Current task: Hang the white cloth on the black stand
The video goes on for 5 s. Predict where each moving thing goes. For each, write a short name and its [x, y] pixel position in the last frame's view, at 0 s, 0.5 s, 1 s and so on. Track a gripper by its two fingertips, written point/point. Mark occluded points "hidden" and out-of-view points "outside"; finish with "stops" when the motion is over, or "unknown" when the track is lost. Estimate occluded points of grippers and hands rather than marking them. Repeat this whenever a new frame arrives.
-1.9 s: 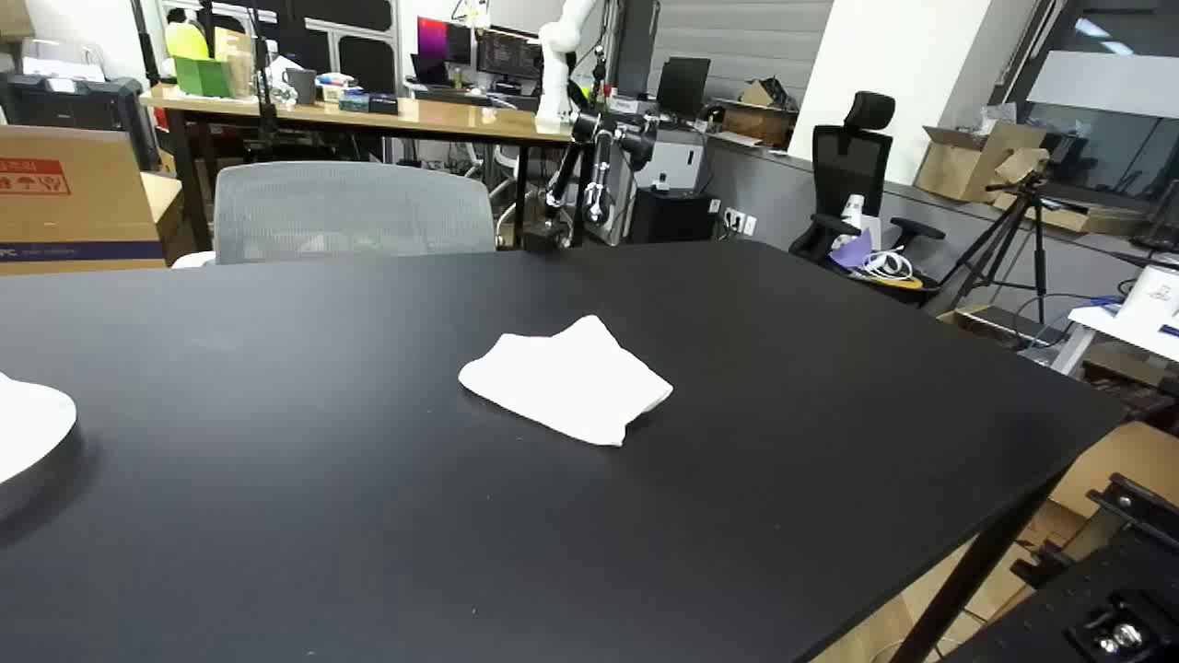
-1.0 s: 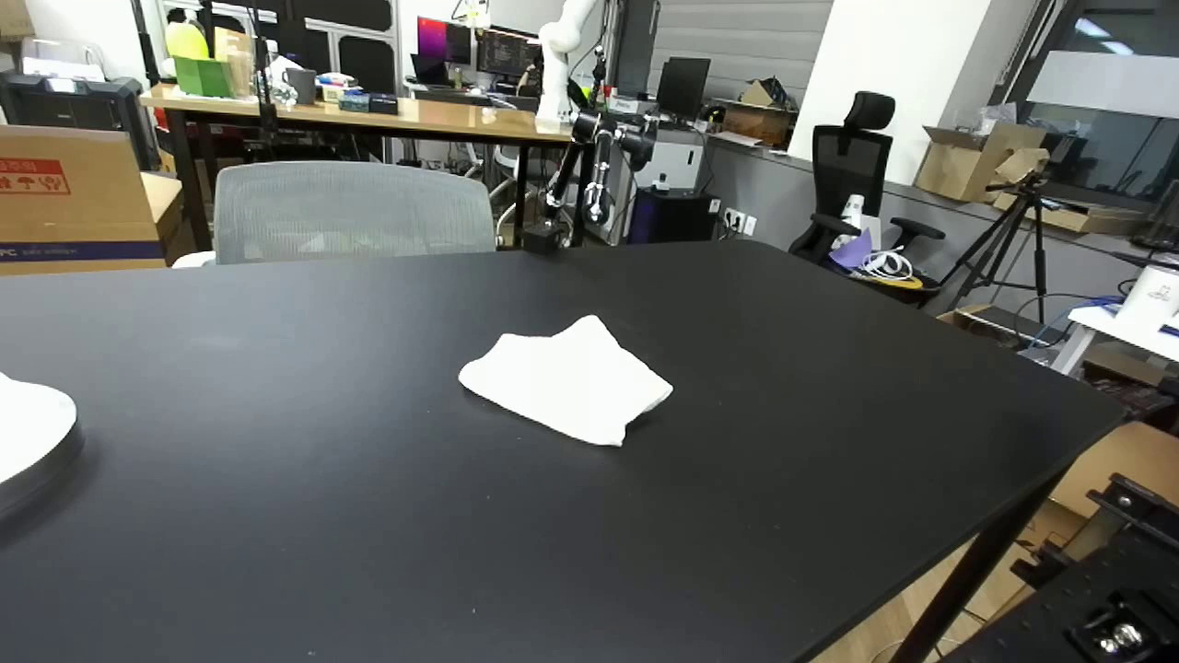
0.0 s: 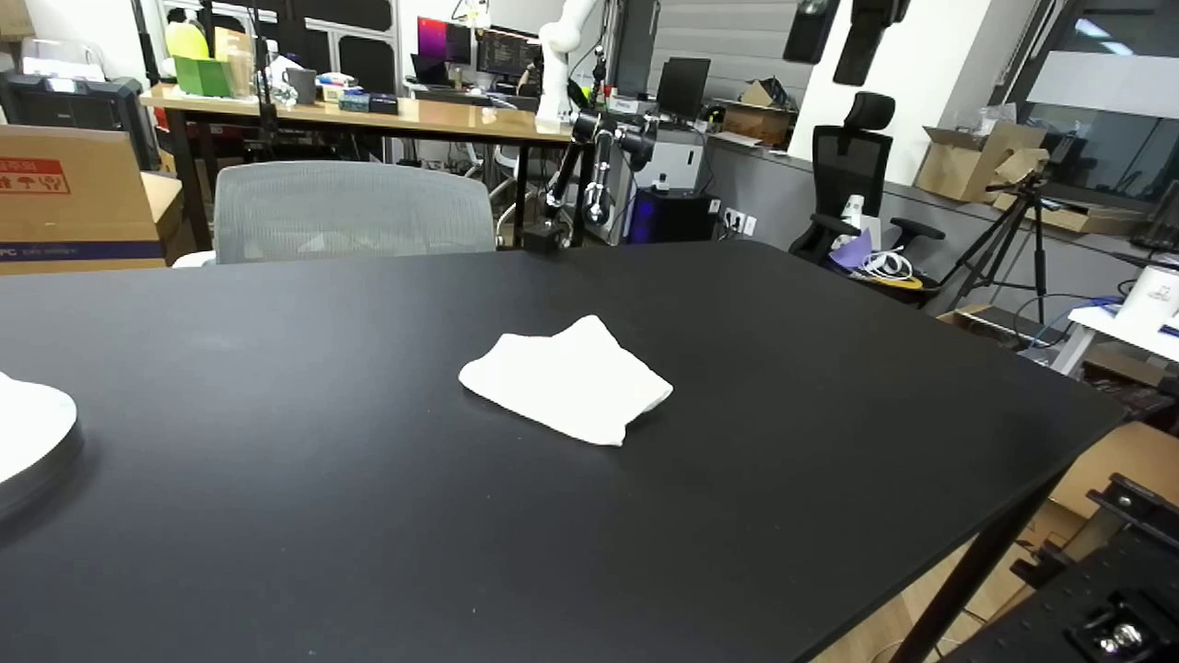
white cloth with green pattern: [567, 381] [567, 381] [567, 381] [567, 381] [567, 381] [567, 381] [567, 381] [559, 379] [540, 354] [518, 280] [539, 188]
gripper: [842, 82]/[801, 64] [790, 143]/[737, 149] [773, 164]/[727, 179] [707, 251]/[668, 285] [688, 332]/[664, 385] [699, 359]/[680, 415] [658, 374]/[637, 422] [633, 392]/[623, 411] [588, 344]/[587, 345] [538, 213]/[537, 214] [558, 55]/[557, 56]

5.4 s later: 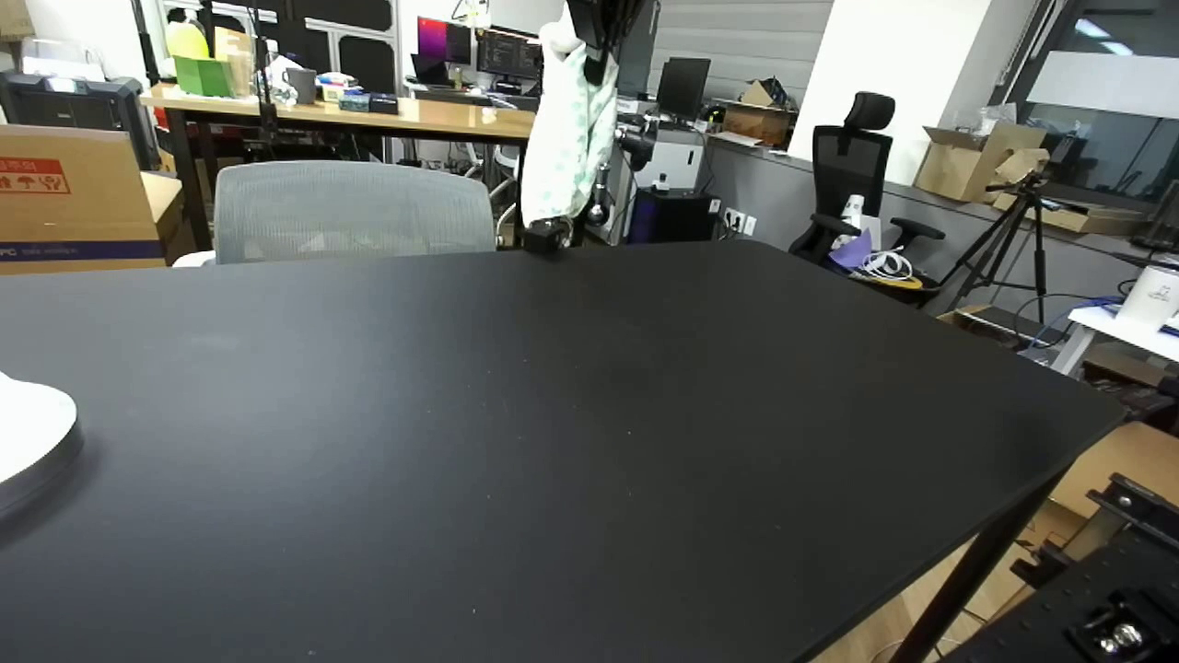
white cloth with green pattern: [569, 127] [574, 107] [586, 76] [595, 86] [601, 118] [602, 157] [605, 184] [605, 196] [602, 204] [599, 212] [611, 273]
gripper: [593, 78]/[592, 78] [601, 61]/[600, 61] outside outside [626, 39]/[625, 40] [631, 83]/[630, 83] [642, 119]/[641, 119] [656, 149]/[655, 149] [662, 156]/[649, 161] [664, 106]/[635, 114] [659, 32]/[632, 36]

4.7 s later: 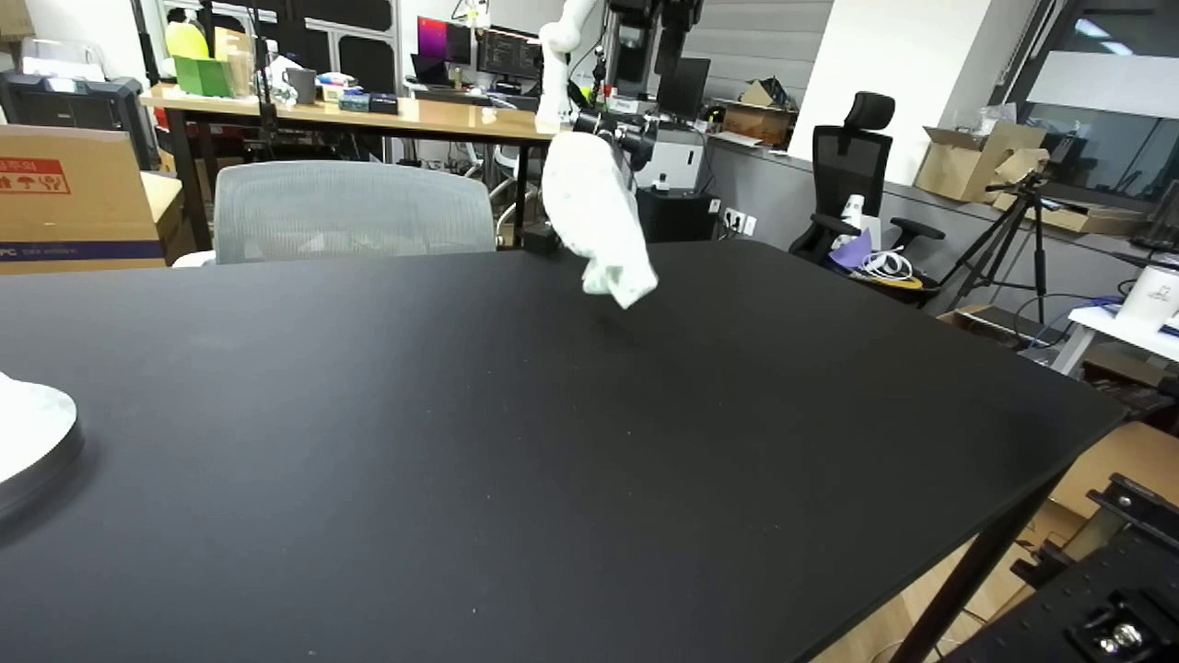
white cloth with green pattern: [597, 215] [618, 301] [623, 319] stops
gripper: [662, 74]/[630, 80] [666, 38]/[645, 43] [701, 126]/[690, 146] [698, 124]/[686, 144] [704, 176]/[685, 204] [709, 234]/[674, 261] [713, 221]/[664, 248] [711, 261]/[649, 289] [693, 305]/[628, 335] [670, 297]/[617, 319] [646, 308]/[626, 316]

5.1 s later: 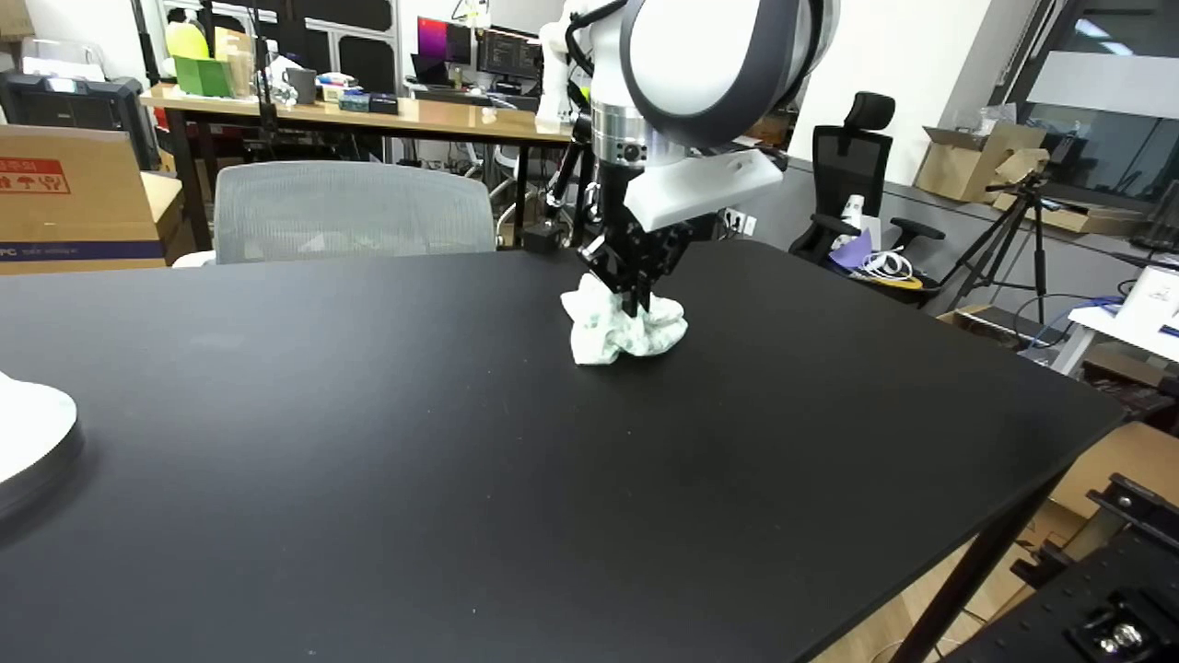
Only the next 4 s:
white cloth with green pattern: [621, 320] [619, 282] [596, 225] [578, 177] [581, 167] [599, 186] [604, 201] [599, 223] [591, 248]
gripper: [640, 307]/[629, 311] [632, 239]/[631, 239] [619, 106]/[618, 106] [587, 24]/[586, 24] [584, 13]/[583, 14] [617, 49]/[616, 49] [649, 78]/[648, 79] [682, 99]/[663, 108] [691, 91]/[648, 117]

